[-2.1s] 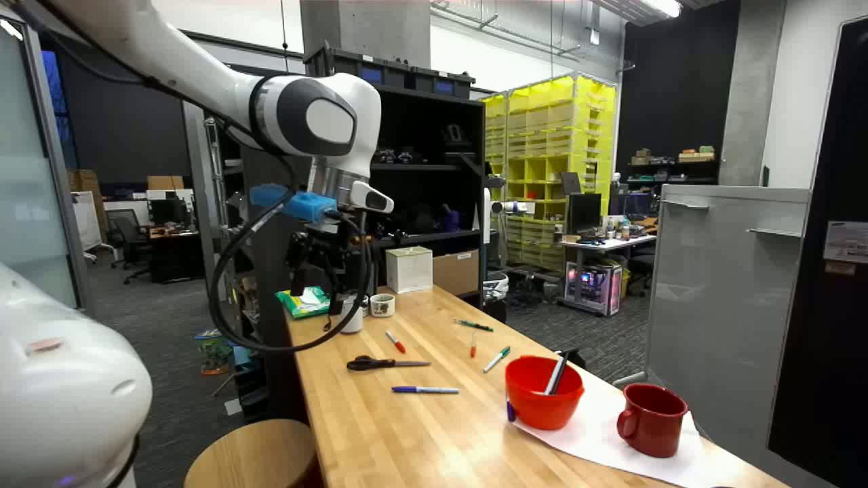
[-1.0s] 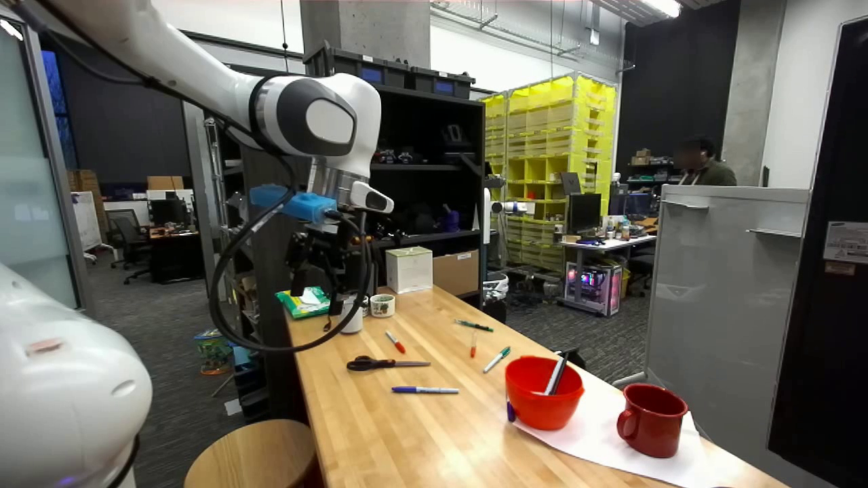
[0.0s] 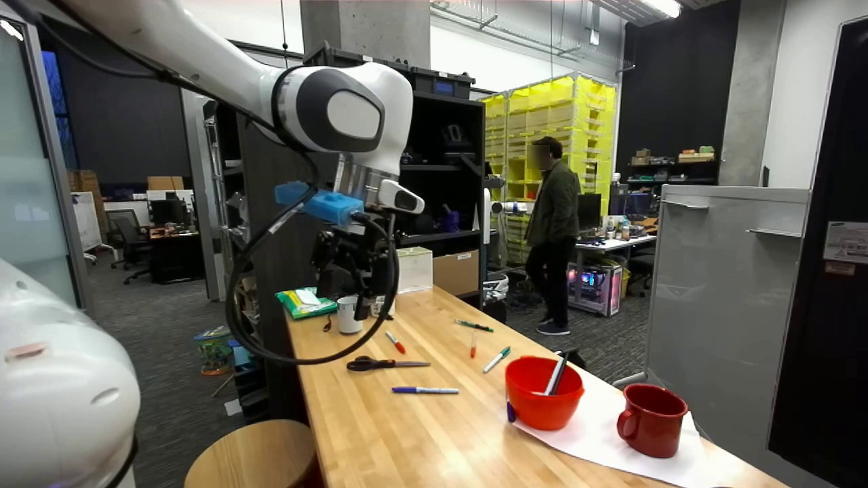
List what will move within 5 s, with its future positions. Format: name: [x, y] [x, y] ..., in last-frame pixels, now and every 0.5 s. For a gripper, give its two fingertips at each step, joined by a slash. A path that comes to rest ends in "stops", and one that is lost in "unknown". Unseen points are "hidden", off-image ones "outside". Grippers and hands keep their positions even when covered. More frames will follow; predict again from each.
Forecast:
gripper: [359, 321]/[324, 301] [441, 312]/[401, 293] [443, 312]/[402, 293] [472, 331]/[434, 306] [543, 359]/[501, 328] [642, 381]/[585, 346] [677, 384]/[613, 349] [688, 400]/[622, 362] [718, 443]/[646, 398] [743, 479]/[665, 428] outside/[669, 448]

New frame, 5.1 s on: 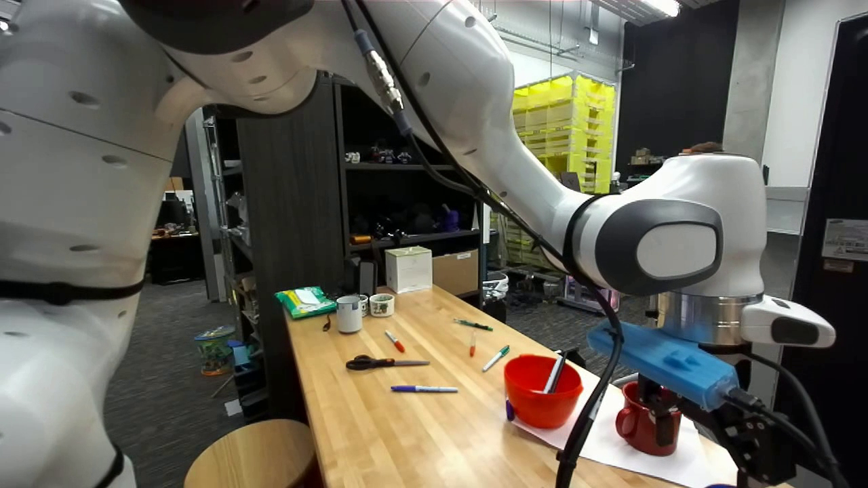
blue plastic cup: hidden hidden hidden hidden hidden hidden [755, 461] [741, 410] [731, 388] [723, 387] [676, 359]
gripper: outside/[669, 450] outside/[671, 462] outside/[672, 470] outside outside outside [724, 463]/[719, 461] [707, 383]/[703, 381] [695, 372]/[691, 370] [695, 372]/[691, 370] [650, 349]/[646, 348]

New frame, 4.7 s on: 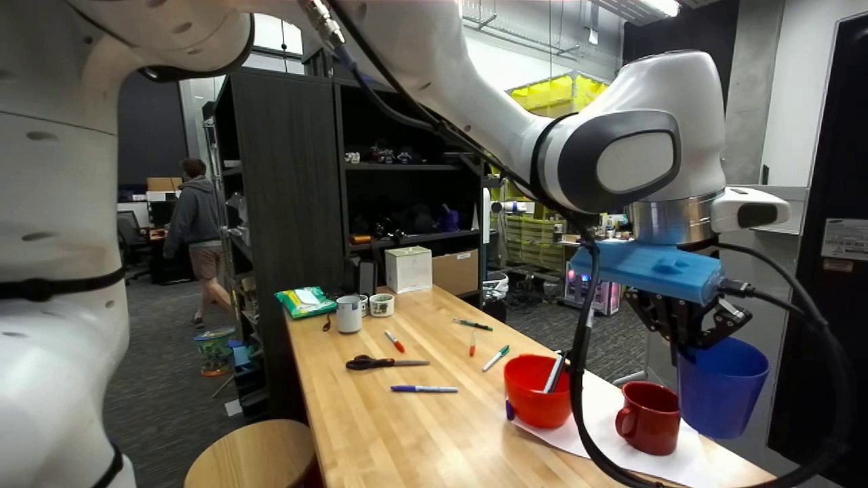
blue plastic cup: [720, 386] [654, 346] [602, 316] [557, 293] [545, 289] [542, 289] [528, 285] [497, 277] [475, 271] [464, 269] [458, 268]
gripper: [689, 370]/[685, 369] [629, 336]/[626, 335] [582, 309]/[579, 309] [540, 289]/[538, 289] [526, 285]/[524, 285] [527, 286]/[525, 286] [514, 284]/[512, 284] [483, 273]/[481, 274] [460, 269]/[459, 269] [446, 267]/[444, 267] [447, 267]/[446, 267]

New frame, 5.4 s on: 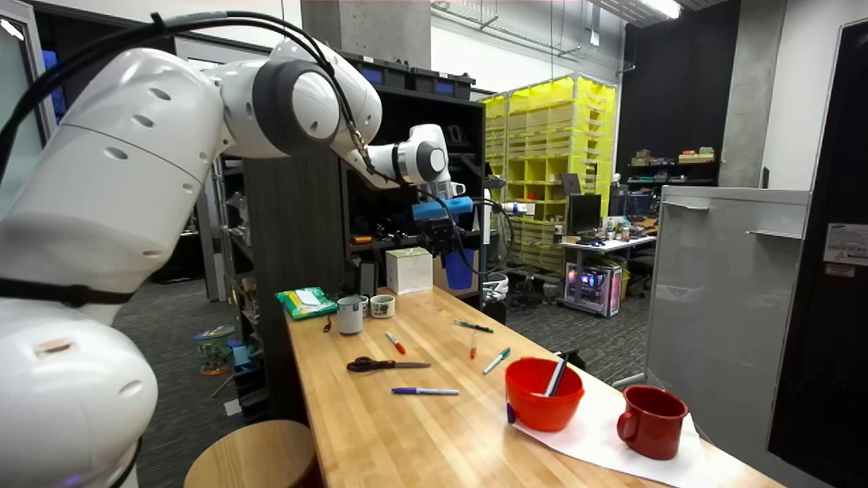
blue plastic cup: [458, 268] [446, 270] [426, 272] [418, 282] [416, 292] [415, 299] [414, 305] [414, 306] [414, 306] [413, 304] [409, 294]
gripper: [447, 267]/[446, 267] [435, 268]/[434, 269] [416, 269]/[414, 270] [409, 280]/[407, 280] [407, 290]/[405, 290] [406, 297]/[404, 297] [405, 301]/[404, 302] [404, 304]/[403, 304] [404, 304]/[403, 304] [404, 303]/[403, 303] [401, 289]/[399, 289]

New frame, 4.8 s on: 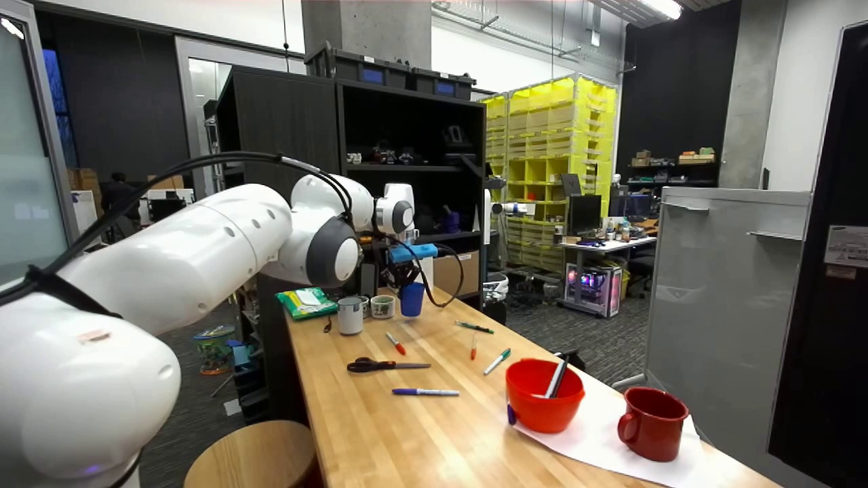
blue plastic cup: [411, 300] [407, 287] [403, 300] [399, 310] [401, 310] [400, 313] [398, 316] stops
gripper: [402, 297]/[401, 297] [397, 282]/[396, 282] [395, 294]/[394, 294] [392, 303]/[391, 302] [395, 304]/[384, 301] [403, 303]/[381, 296] [408, 300]/[384, 295] [412, 299]/[388, 297] [416, 289]/[392, 293] stops

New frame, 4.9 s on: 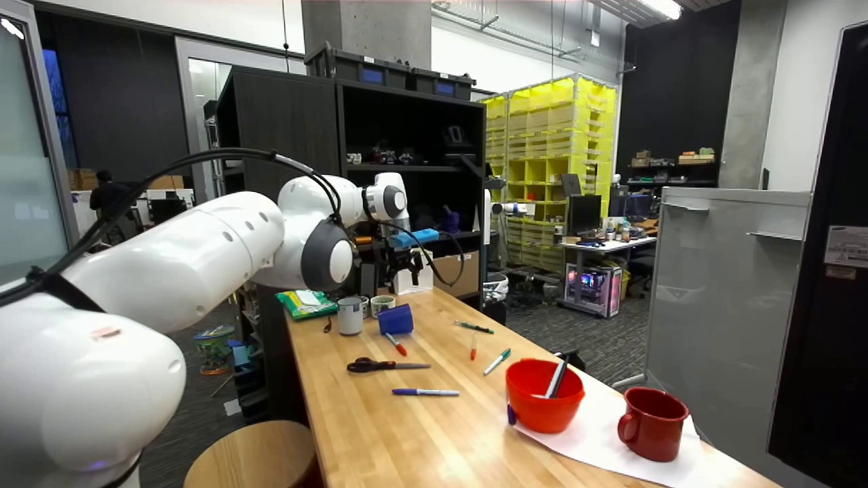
blue plastic cup: [396, 320] [396, 320] [396, 320] [396, 320] [396, 320] [396, 320] [396, 320] [396, 320] [397, 320] [397, 319] [401, 303]
gripper: [416, 284]/[394, 292] [406, 289]/[392, 296] [396, 291]/[391, 297] [391, 297]/[389, 303] [389, 303]/[387, 309] [389, 308]/[387, 314] [388, 313]/[386, 318] [386, 316]/[384, 322] [384, 321]/[383, 325] [384, 320]/[383, 324] [388, 304]/[387, 309]

